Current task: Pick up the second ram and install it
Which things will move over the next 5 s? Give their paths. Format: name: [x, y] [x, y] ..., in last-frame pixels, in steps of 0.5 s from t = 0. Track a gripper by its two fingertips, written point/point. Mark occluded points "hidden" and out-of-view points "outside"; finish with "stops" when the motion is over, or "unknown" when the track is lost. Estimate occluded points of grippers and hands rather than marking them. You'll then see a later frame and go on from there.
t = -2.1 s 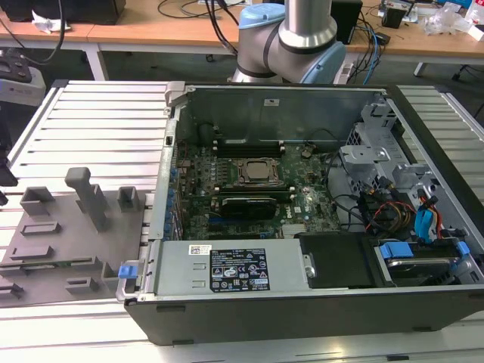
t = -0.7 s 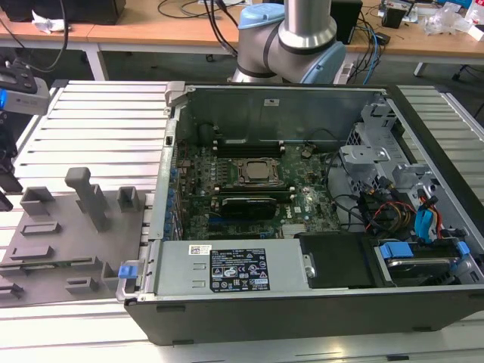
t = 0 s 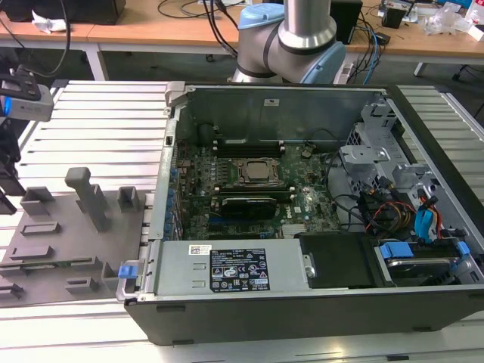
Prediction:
black two-finger gripper: [23, 194]/[14, 212] [25, 195]/[16, 214] [26, 197]/[17, 216] [29, 200]/[20, 218] [31, 202]/[22, 221] [33, 205]/[25, 223] [34, 211]/[26, 229] [35, 217]/[26, 236] [35, 224]/[27, 243] [36, 230]/[28, 249] [38, 233]/[30, 251]

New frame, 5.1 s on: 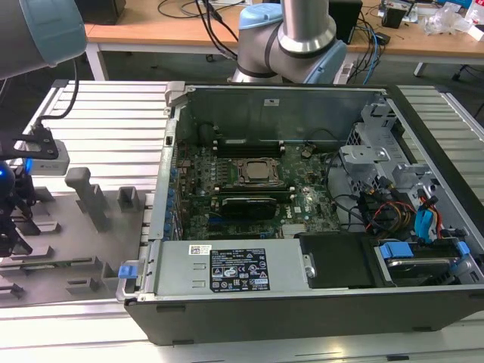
black two-finger gripper: [39, 233]/[30, 252] [40, 235]/[32, 253] [43, 238]/[35, 256] [47, 244]/[40, 262] [51, 250]/[45, 269] [55, 256]/[49, 275] [56, 256]/[50, 275] [55, 259]/[51, 272] [54, 263]/[52, 267] stops

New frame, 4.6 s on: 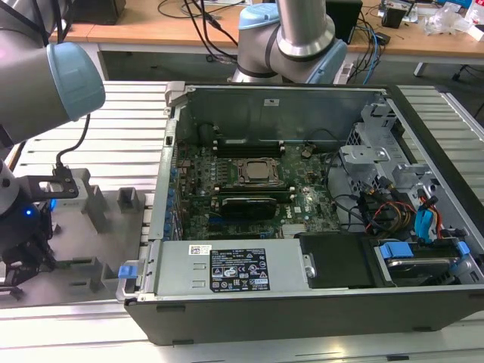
green RAM stick: [45, 265] [45, 265] [45, 265] [44, 264] [43, 263] [42, 261] [41, 259] [40, 257] [38, 256] [37, 254] [36, 252]
black two-finger gripper: [54, 263]/[52, 267] [54, 263]/[52, 267] [53, 263]/[52, 266] [52, 262]/[51, 265] [51, 260]/[50, 264] [50, 259]/[49, 263] [49, 257]/[47, 261] [47, 255]/[46, 259] [46, 253]/[45, 257] [45, 251]/[43, 256] [44, 250]/[42, 254]

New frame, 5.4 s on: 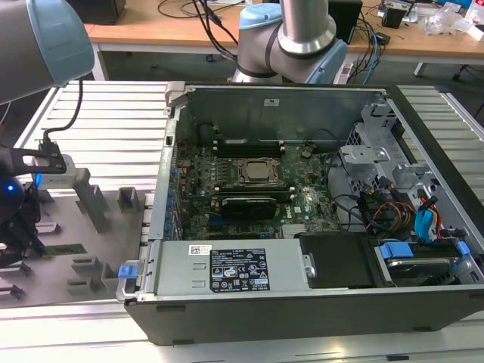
green RAM stick: [35, 251] [34, 249] [33, 248] [32, 246] [31, 244] [30, 240] [29, 236] [28, 229] [26, 222] [25, 215] [20, 206]
black two-finger gripper: [43, 248]/[42, 253] [42, 247]/[41, 251] [41, 245]/[40, 250] [40, 244]/[39, 248] [39, 241]/[38, 246] [39, 237]/[37, 242] [38, 234]/[36, 238] [36, 227]/[35, 231] [35, 219]/[34, 224] [34, 212]/[32, 217] [29, 203]/[28, 208]

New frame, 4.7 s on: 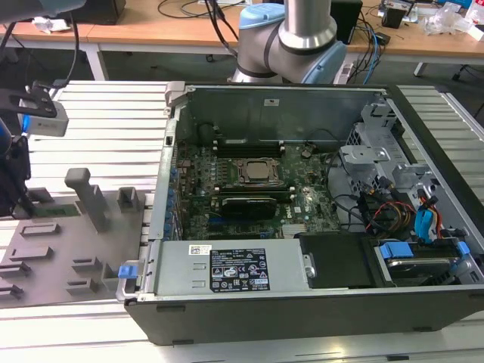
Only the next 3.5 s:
green RAM stick: [24, 213] [17, 202] [12, 193] [7, 184] [4, 176] [2, 167] [1, 158] [0, 152]
black two-finger gripper: [33, 209]/[32, 214] [26, 199]/[25, 204] [20, 190]/[19, 194] [15, 181]/[13, 185] [11, 173]/[9, 178] outside outside outside

